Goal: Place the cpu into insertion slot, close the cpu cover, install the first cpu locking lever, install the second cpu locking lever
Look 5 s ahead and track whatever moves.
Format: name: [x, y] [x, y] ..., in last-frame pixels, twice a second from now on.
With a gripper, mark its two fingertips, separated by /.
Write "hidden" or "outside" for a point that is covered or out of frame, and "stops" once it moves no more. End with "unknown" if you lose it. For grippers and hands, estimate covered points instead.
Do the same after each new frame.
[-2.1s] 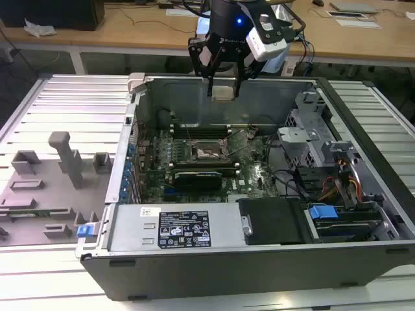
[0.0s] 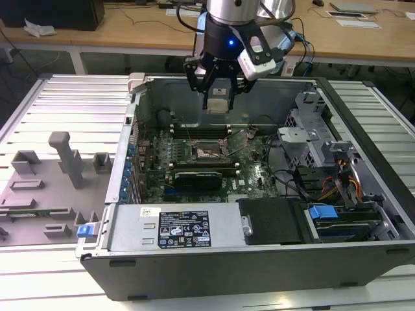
silver CPU chip: [217, 106] [217, 110] [216, 113] [216, 115] [217, 115] [217, 115] [217, 116] stops
gripper: [228, 107]/[206, 106] [227, 112]/[206, 111] [226, 116]/[205, 115] [227, 116]/[206, 115] [227, 117]/[206, 114] [228, 118]/[207, 114] [228, 118]/[208, 113] [229, 119]/[209, 113] [229, 121]/[210, 113] [229, 123]/[212, 113] [228, 125]/[214, 114]

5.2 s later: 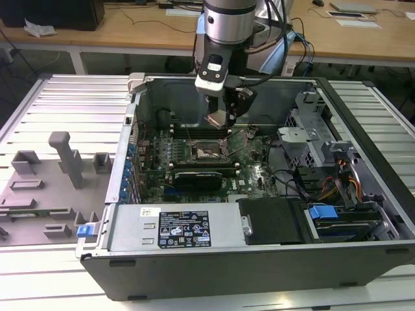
silver CPU chip: [218, 119] [218, 119] [219, 121] [219, 122] [218, 125] [217, 129] [216, 133] [214, 136] [212, 140] [210, 143] [209, 145]
gripper: [228, 125]/[214, 114] [228, 127]/[216, 115] [227, 128]/[217, 115] [227, 130]/[219, 116] [225, 133]/[220, 119] [223, 137]/[220, 123] [221, 140]/[218, 126] [219, 144]/[216, 130] [215, 147]/[212, 134] [213, 150]/[210, 136] [211, 152]/[209, 138]

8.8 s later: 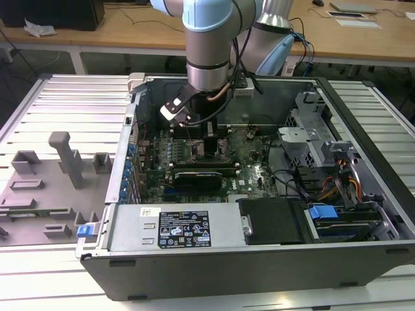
gripper: [209, 158]/[208, 143] [210, 155]/[208, 140] [210, 155]/[208, 140] [209, 152]/[209, 145] [209, 148]/[209, 148] [209, 144]/[209, 143] [210, 137]/[210, 137] [210, 136]/[210, 136] stops

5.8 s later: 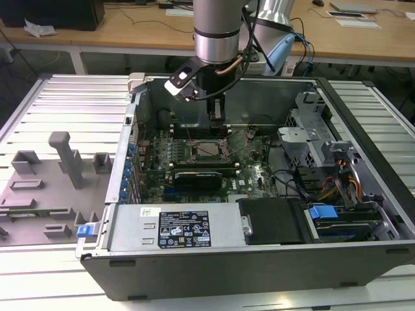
gripper: [214, 134]/[214, 133] [215, 133]/[215, 133] [227, 133]/[227, 133] [238, 133]/[238, 133] [247, 134]/[247, 133] [253, 134]/[253, 133] [255, 136]/[254, 136] [254, 139]/[254, 139] [252, 139]/[252, 139] [247, 137]/[247, 137] [245, 137]/[245, 137]

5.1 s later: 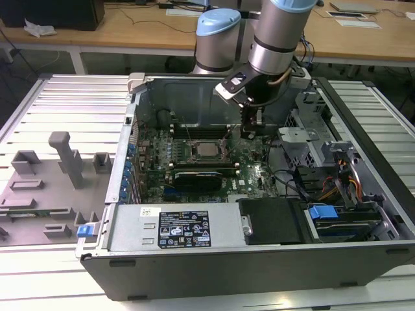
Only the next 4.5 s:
metal CPU cover frame: [230, 141] [226, 140] [223, 139] [218, 142] [210, 148] stops
gripper: [243, 137]/[243, 136] [237, 135]/[237, 135] [230, 133]/[230, 133] [228, 133]/[228, 133] [227, 133]/[227, 133] [225, 136]/[225, 135] [225, 136]/[225, 136] [223, 137]/[223, 137] [216, 139]/[216, 138] [211, 141]/[211, 141]

